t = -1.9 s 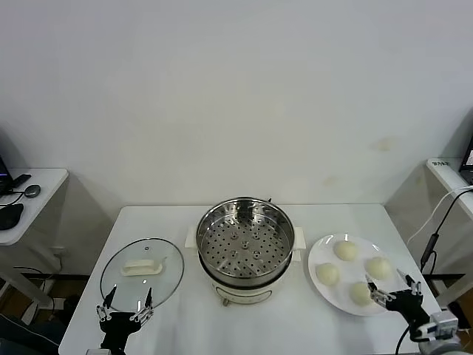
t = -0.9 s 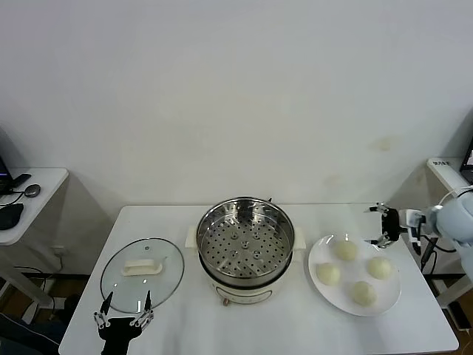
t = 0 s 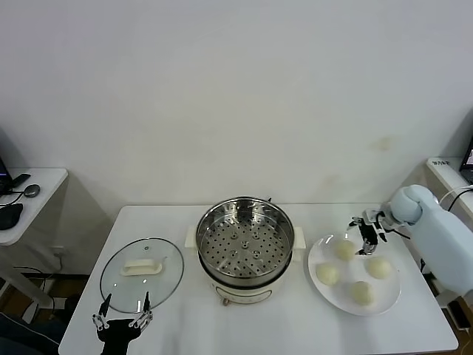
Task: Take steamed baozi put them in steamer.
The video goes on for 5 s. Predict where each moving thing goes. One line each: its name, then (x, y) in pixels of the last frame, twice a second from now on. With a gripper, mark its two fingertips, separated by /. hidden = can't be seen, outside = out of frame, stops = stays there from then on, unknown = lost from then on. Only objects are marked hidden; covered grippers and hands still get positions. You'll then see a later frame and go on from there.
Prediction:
white baozi: (346, 250) (346, 250) (346, 250) (346, 248) (340, 239) (306, 204) (268, 183) (248, 201) (244, 212) (241, 216) (239, 218)
left gripper: (111, 293)/(148, 291) (111, 294)/(148, 291) (112, 294)/(149, 291) (113, 293)/(149, 291) (114, 291)/(150, 289) (113, 286)/(149, 283) (112, 285)/(148, 281) stops
right gripper: (356, 254)/(347, 228) (354, 260)/(344, 235) (353, 262)/(343, 238) (351, 258)/(344, 237) (344, 247)/(338, 230) (312, 211)/(302, 194) (276, 189)/(261, 172) (262, 201)/(239, 193) (256, 210)/(234, 205) (254, 217)/(230, 209) (255, 215)/(229, 203)

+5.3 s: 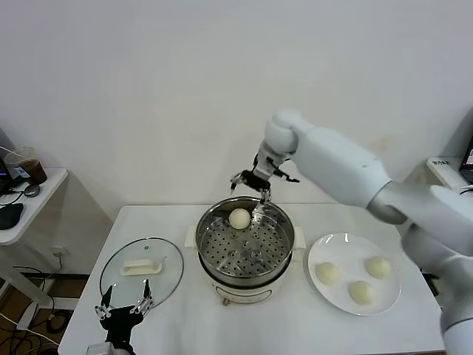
white baozi: (327, 274) (327, 274) (327, 274) (327, 274) (327, 274) (327, 273) (326, 273) (320, 256) (309, 228) (282, 215) (231, 224)
right gripper: (259, 206)/(231, 192) (293, 195)/(280, 170) (327, 227)/(319, 200) (337, 260)/(329, 235) (338, 282)/(329, 257) (334, 284)/(325, 260) (332, 283)/(325, 262) (324, 265)/(319, 247) (312, 237)/(307, 219) (286, 223)/(280, 205) (237, 231)/(230, 214)

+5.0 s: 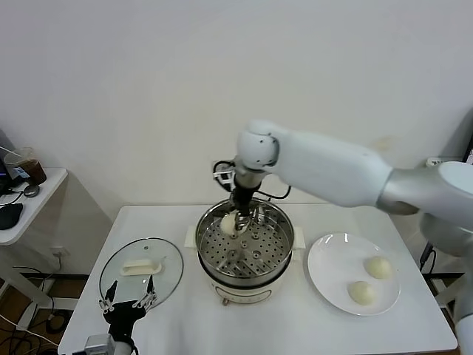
white baozi: (231, 224) (217, 237) (216, 243) stops
white baozi: (362, 293) (362, 293) (362, 293) (362, 293) (362, 293) (362, 293) (362, 293) (362, 293) (362, 293) (363, 292) (360, 281)
left gripper: (117, 280)/(152, 274) (118, 279)/(153, 274) (116, 278)/(151, 272) (116, 280)/(150, 275) (115, 284)/(150, 279) (114, 289)/(148, 284) (113, 293)/(147, 287) (114, 294)/(147, 288) (115, 293)/(148, 287) (116, 293)/(150, 287) (117, 290)/(151, 284)
right gripper: (237, 231)/(230, 214) (224, 245)/(216, 227) (222, 251)/(214, 229) (273, 254)/(262, 228) (336, 258)/(322, 228) (369, 275)/(354, 244) (378, 297)/(363, 267) (373, 304)/(359, 275) (370, 304)/(357, 278) (369, 302)/(358, 279) (365, 288)/(357, 271)

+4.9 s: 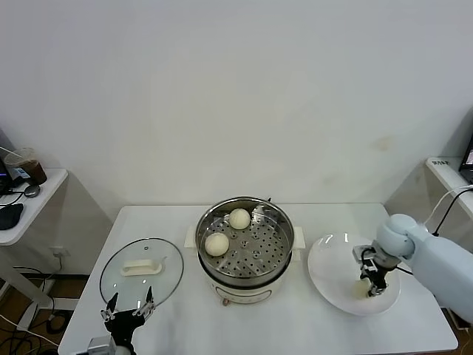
white baozi: (364, 288) (329, 242) (280, 213) (254, 237) (245, 260) (239, 266) stops
left gripper: (117, 291)/(151, 285) (118, 286)/(151, 280) (119, 284)/(152, 278) (119, 283)/(153, 277) (120, 283)/(153, 276) (121, 284)/(154, 277) (120, 284)/(154, 278) (118, 283)/(152, 278) (115, 284)/(149, 280) (116, 290)/(150, 285) (117, 292)/(151, 287)
right gripper: (369, 296)/(361, 279) (336, 248)/(328, 231) (291, 216)/(277, 202) (268, 234)/(247, 229) (257, 255)/(236, 255) (256, 260)/(226, 257) (268, 238)/(235, 224) (305, 225)/(281, 201) (372, 247)/(361, 219) (388, 269)/(378, 242) (385, 276)/(374, 250)

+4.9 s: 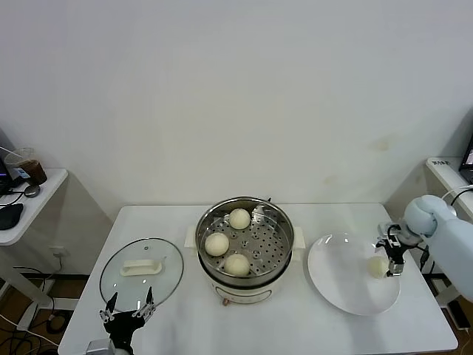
white baozi: (378, 267) (378, 267) (378, 263) (378, 259) (333, 216) (279, 205) (274, 215) (270, 226) (265, 236) stops
left gripper: (117, 291)/(151, 286) (118, 294)/(152, 288) (120, 292)/(153, 287) (121, 291)/(154, 285) (116, 285)/(150, 280) (115, 280)/(149, 274) (114, 279)/(148, 274) (113, 279)/(147, 273) (112, 279)/(146, 272) (104, 272)/(140, 266) (96, 265)/(133, 259)
right gripper: (386, 276)/(375, 249) (382, 278)/(371, 253) (381, 272)/(373, 252) (380, 266)/(375, 251) (338, 222)/(333, 206) (285, 210)/(279, 194) (281, 221)/(274, 202) (277, 232)/(268, 210) (273, 243)/(262, 217) (291, 198)/(296, 175) (309, 153)/(330, 132)

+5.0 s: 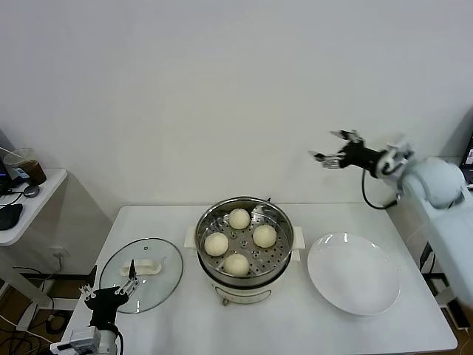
glass lid with white handle: (142, 275) (142, 275) (142, 275) (142, 275) (142, 275) (142, 275) (142, 275) (142, 275) (142, 275) (136, 274) (120, 255)
left gripper: (96, 265)/(133, 259) (108, 263)/(134, 256) (121, 261)/(136, 253) (133, 259)/(137, 251) (130, 257)/(133, 249) (128, 254)/(131, 247) (129, 250)/(132, 242) (128, 247)/(131, 240) (128, 253)/(130, 246) (126, 254)/(128, 248) (106, 236)/(107, 229)
right gripper: (309, 153)/(330, 132) (330, 183)/(354, 170) (351, 213)/(378, 207) (372, 243)/(402, 245) (371, 243)/(400, 248) (370, 245)/(399, 250) (369, 248)/(397, 253) (366, 251)/(394, 256) (364, 254)/(392, 258) (362, 252)/(391, 256) (363, 251)/(392, 254)

